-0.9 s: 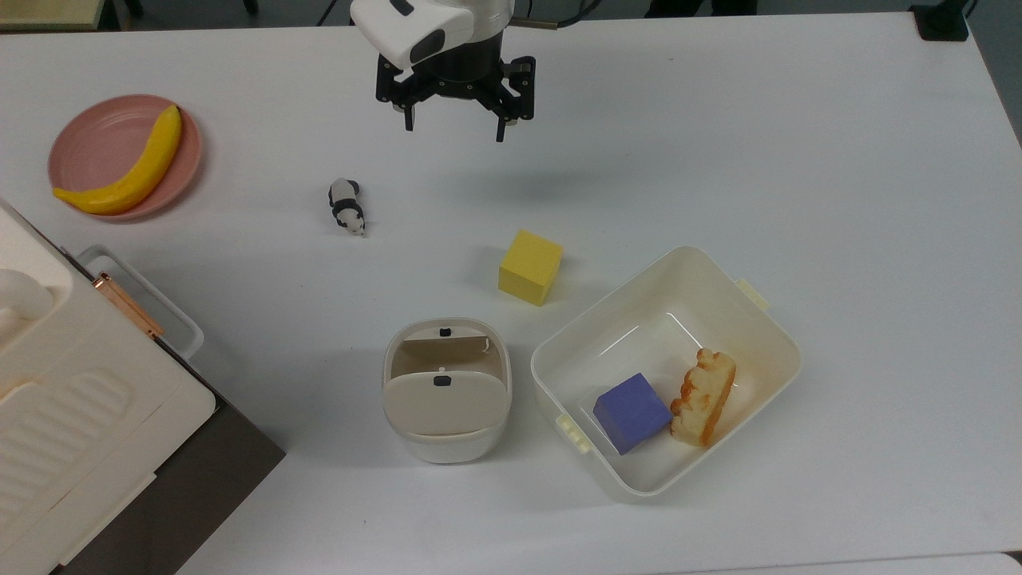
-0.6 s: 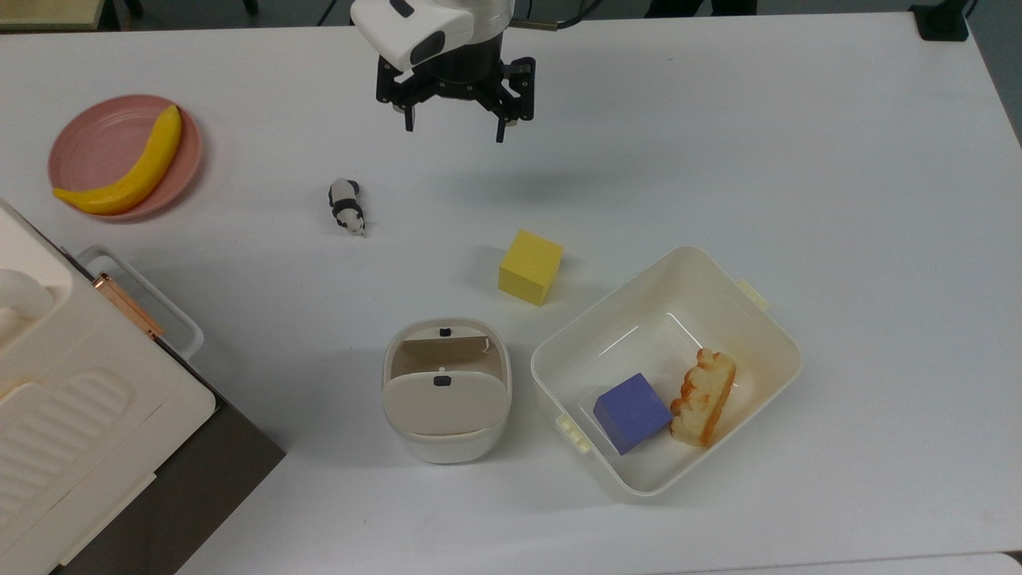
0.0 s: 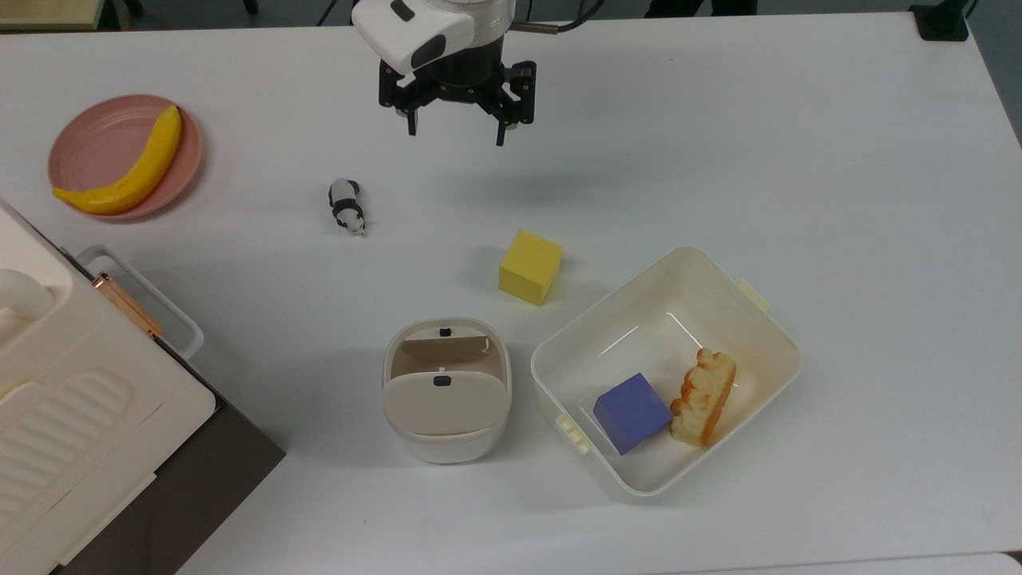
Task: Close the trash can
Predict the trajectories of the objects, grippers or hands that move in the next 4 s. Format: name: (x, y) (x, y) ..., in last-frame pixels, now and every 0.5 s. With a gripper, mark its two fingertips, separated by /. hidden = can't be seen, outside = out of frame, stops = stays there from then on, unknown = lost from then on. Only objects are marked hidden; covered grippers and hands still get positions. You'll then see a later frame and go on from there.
gripper: (417, 131)/(497, 141) (459, 201)/(478, 202) (465, 295)/(466, 295) (433, 346)/(434, 346) (423, 378)/(424, 378) (424, 385)/(425, 385) (422, 365)/(423, 365) (441, 360)/(442, 360) (448, 358)/(448, 358)

